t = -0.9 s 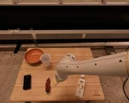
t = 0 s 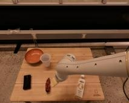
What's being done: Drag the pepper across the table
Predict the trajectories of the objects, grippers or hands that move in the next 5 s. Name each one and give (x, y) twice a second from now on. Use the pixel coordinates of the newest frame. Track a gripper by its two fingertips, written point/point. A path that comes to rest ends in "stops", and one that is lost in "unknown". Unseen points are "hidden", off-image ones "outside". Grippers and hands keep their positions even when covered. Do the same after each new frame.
dark red pepper: (48, 86) (48, 86) (48, 86) (48, 86) (48, 86) (48, 86) (48, 86) (48, 86) (53, 85) (55, 84) (57, 80)
robot's right gripper: (52, 86)/(65, 77) (52, 86)/(65, 77) (52, 86)/(65, 77) (52, 86)/(65, 77) (46, 84)/(59, 75) (44, 83)/(56, 75) (43, 83)/(56, 76) (44, 83)/(54, 78) (49, 81)/(51, 79) (52, 78)/(53, 77) (55, 74)/(56, 73)

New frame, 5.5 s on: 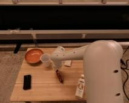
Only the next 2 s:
dark red pepper: (59, 76) (60, 73) (61, 69) (61, 66) (61, 63)
robot's right gripper: (56, 70)/(57, 70) (56, 67)/(56, 67) (56, 64)/(57, 63) (54, 61)/(58, 60) (52, 59)/(61, 56)

